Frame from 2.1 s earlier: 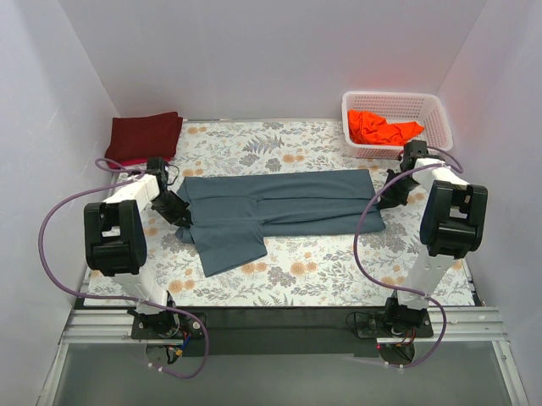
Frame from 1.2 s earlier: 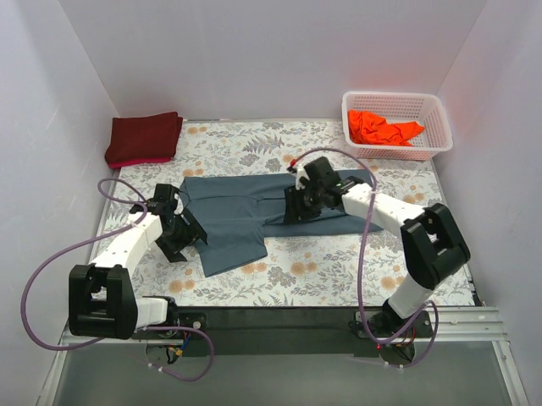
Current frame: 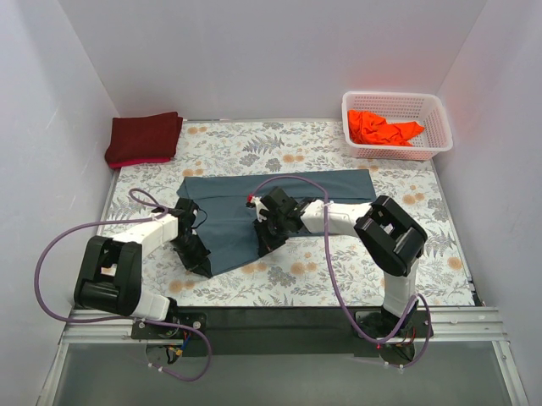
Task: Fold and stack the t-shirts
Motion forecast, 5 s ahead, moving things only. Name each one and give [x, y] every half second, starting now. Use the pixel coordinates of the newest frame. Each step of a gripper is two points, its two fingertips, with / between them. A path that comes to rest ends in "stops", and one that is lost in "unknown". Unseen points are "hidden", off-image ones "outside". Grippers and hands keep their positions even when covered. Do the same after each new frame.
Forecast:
robot's left gripper: [210, 276]/[211, 275] [210, 225]/[212, 224] [209, 190]/[210, 189] [208, 186]/[209, 185] [205, 189]/[206, 189] [204, 207]/[206, 207] [192, 202]/[203, 194] [191, 230]/[194, 227] [184, 238]/[186, 236] [175, 234]/[183, 227] [159, 219]/[177, 202]
robot's right gripper: [260, 255]/[260, 255] [251, 227]/[251, 227] [256, 191]/[256, 191] [259, 192]/[259, 192] [256, 194]/[256, 194] [258, 205]/[258, 205] [273, 198]/[281, 196] [339, 218]/[346, 220] [365, 225]/[370, 229] [360, 207]/[367, 209] [298, 185]/[304, 180]

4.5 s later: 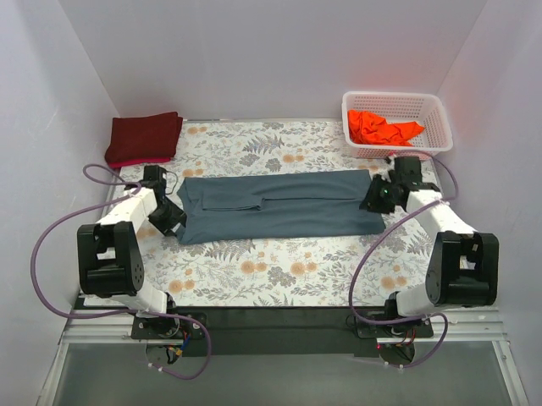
robot's left gripper: [175, 234]/[183, 226] [159, 219]/[177, 202] [161, 233]/[180, 216] [161, 234]/[181, 218] [162, 235]/[181, 219] [162, 237]/[182, 221] [163, 239]/[182, 223] stops
robot's right gripper: [360, 207]/[367, 209] [298, 185]/[304, 180] [290, 200]/[294, 194] [292, 199]/[294, 196] [293, 196]/[293, 196] [292, 198]/[292, 198] [294, 202]/[294, 202] [286, 203]/[288, 200] [268, 202]/[270, 199] stops

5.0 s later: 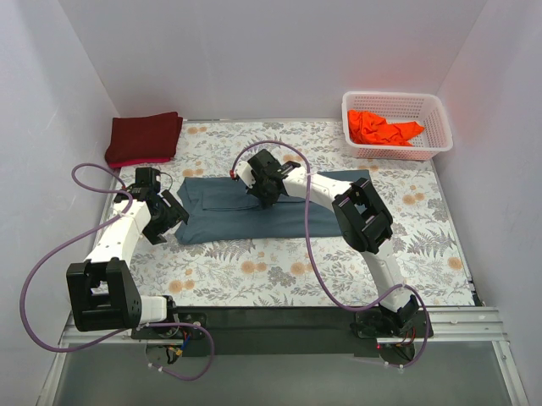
robot's left gripper: [165, 240]/[185, 224] [165, 240]/[185, 224] [166, 239]/[185, 223] [176, 234]/[192, 220] [190, 238]/[195, 234] [187, 210]/[193, 206] [184, 181]/[201, 170] [208, 177]/[222, 168] [216, 201]/[225, 197] [220, 178]/[235, 173] [223, 164]/[245, 157]
robot's right gripper: [266, 201]/[266, 201] [266, 204]/[266, 204] [286, 198]/[289, 193] [341, 205]/[346, 203] [365, 230]/[370, 231] [343, 258]/[348, 257] [312, 274]/[321, 268] [316, 253]/[323, 247] [316, 269]/[322, 264] [282, 283]/[286, 277] [258, 275]/[264, 266]

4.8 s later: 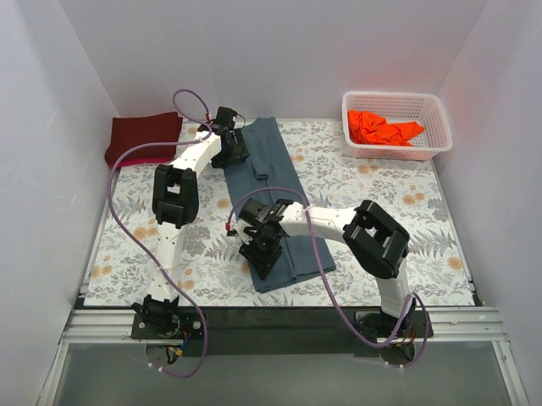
blue-gray t-shirt: [276, 207] [273, 204] [271, 204] [271, 204] [271, 204] [271, 204] [271, 207] [267, 195] [263, 181] [261, 178] [259, 175]
robot's left gripper: [223, 168]/[243, 160] [219, 165]/[242, 156] [219, 227]/[246, 217] [228, 274]/[255, 264] [236, 284]/[260, 273] [243, 286]/[257, 280] [252, 285]/[254, 285] [245, 256]/[246, 255] [232, 204]/[234, 204] [230, 185]/[232, 184] [226, 185]/[228, 184]
robot's right gripper: [262, 279]/[266, 272] [292, 241]/[302, 234] [323, 255]/[335, 252] [325, 267]/[332, 266] [323, 266]/[329, 265] [325, 265]/[325, 265] [325, 266]/[325, 266] [316, 243]/[316, 243] [295, 184]/[295, 184] [297, 175]/[297, 175] [295, 176]/[295, 176]

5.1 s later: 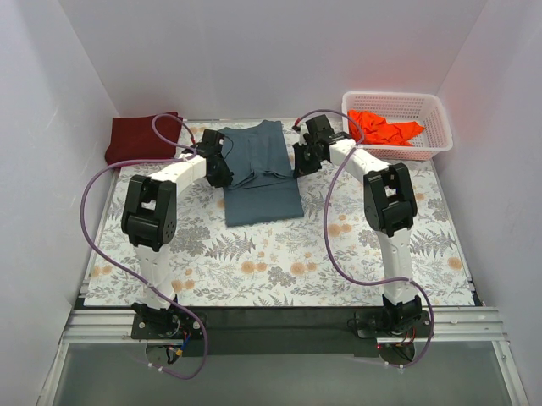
blue-gray t-shirt: [259, 174] [259, 174] [259, 174] [259, 174] [257, 178] [255, 187] stops
robot's left gripper: [226, 184]/[229, 183] [222, 181]/[235, 174] [242, 220]/[247, 219] [242, 223]/[246, 222] [242, 228]/[246, 227] [236, 229]/[241, 226] [240, 204]/[243, 203] [222, 162]/[230, 157] [225, 223]/[230, 219] [226, 233]/[230, 229] [207, 234]/[230, 220]
robot's right gripper: [295, 176]/[296, 176] [284, 166]/[290, 165] [261, 189]/[262, 189] [259, 193]/[260, 192] [255, 160]/[261, 158] [271, 165]/[277, 164] [288, 205]/[293, 203] [284, 208]/[290, 207] [274, 217]/[278, 217] [281, 225]/[284, 225] [289, 215]/[301, 213]

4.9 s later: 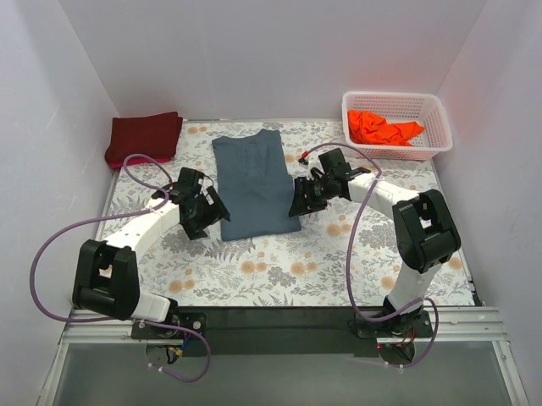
blue-gray t-shirt: [255, 185] [255, 185] [255, 185] [255, 185] [255, 185] [253, 192] [265, 219] [270, 223] [269, 218] [269, 214] [268, 211]
robot's left gripper: [207, 235]/[229, 220] [214, 240]/[231, 233] [220, 240]/[230, 236] [227, 238]/[230, 237] [227, 239]/[230, 238] [226, 247]/[228, 246] [231, 282]/[233, 281] [233, 244]/[236, 243] [228, 228]/[231, 226] [230, 214]/[232, 213] [228, 205]/[230, 204]
robot's right gripper: [288, 215]/[298, 214] [294, 228]/[309, 224] [292, 233]/[306, 229] [291, 226]/[304, 223] [296, 229]/[303, 227] [299, 233]/[299, 233] [326, 275]/[326, 275] [317, 230]/[317, 230] [307, 204]/[307, 204] [303, 192]/[303, 192] [298, 181]/[298, 181]

